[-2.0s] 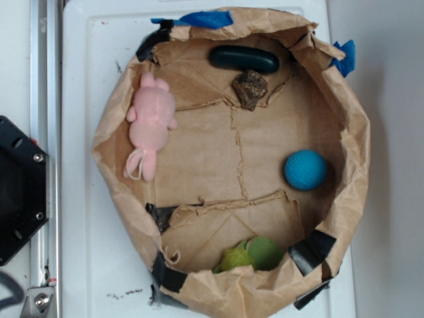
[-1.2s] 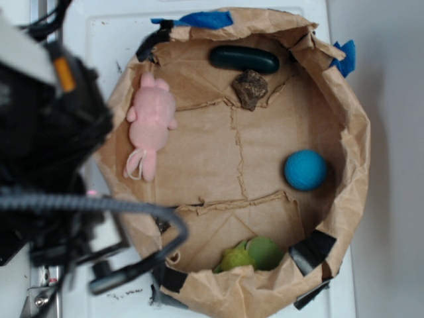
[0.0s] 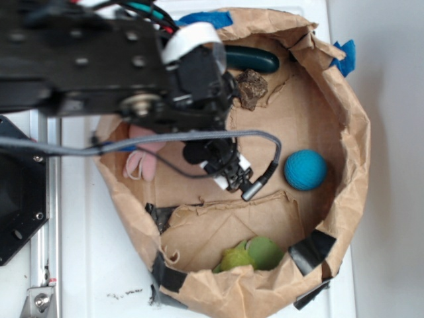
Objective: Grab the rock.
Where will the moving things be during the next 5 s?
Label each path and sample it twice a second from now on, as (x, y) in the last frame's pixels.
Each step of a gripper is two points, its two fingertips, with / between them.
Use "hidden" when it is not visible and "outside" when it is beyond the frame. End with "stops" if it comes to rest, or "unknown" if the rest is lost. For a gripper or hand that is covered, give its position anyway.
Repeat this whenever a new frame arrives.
blue ball: (305, 170) (305, 170) (304, 170) (306, 169) (303, 170) (306, 170) (309, 170) (309, 178) stops
robot's right gripper: (189, 129)/(232, 177) (219, 117)/(262, 160) (244, 85)/(288, 125) (252, 68)/(295, 108) (242, 75)/(284, 117) (235, 83)/(284, 118) (256, 76)/(304, 107) (269, 77)/(303, 103) (273, 84)/(300, 106) (242, 78)/(286, 120) (239, 81)/(282, 123)

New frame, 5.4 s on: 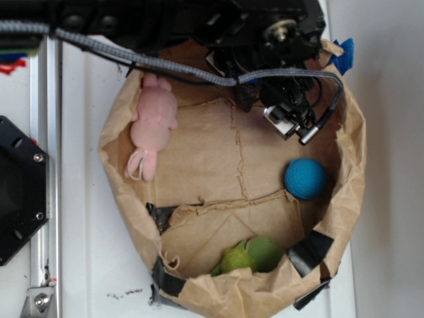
brown rock: (247, 91) (247, 91) (247, 91) (247, 91) (247, 91) (247, 91) hidden hidden hidden hidden (224, 119)
robot's right gripper: (239, 81)/(283, 124) (220, 90)/(266, 131) (200, 94)/(251, 136) (202, 98)/(250, 136) (204, 100)/(250, 135) (208, 98)/(254, 131) (218, 93)/(264, 126) (238, 89)/(284, 118) (258, 88)/(292, 110) (260, 88)/(294, 110) (234, 114)/(255, 160)

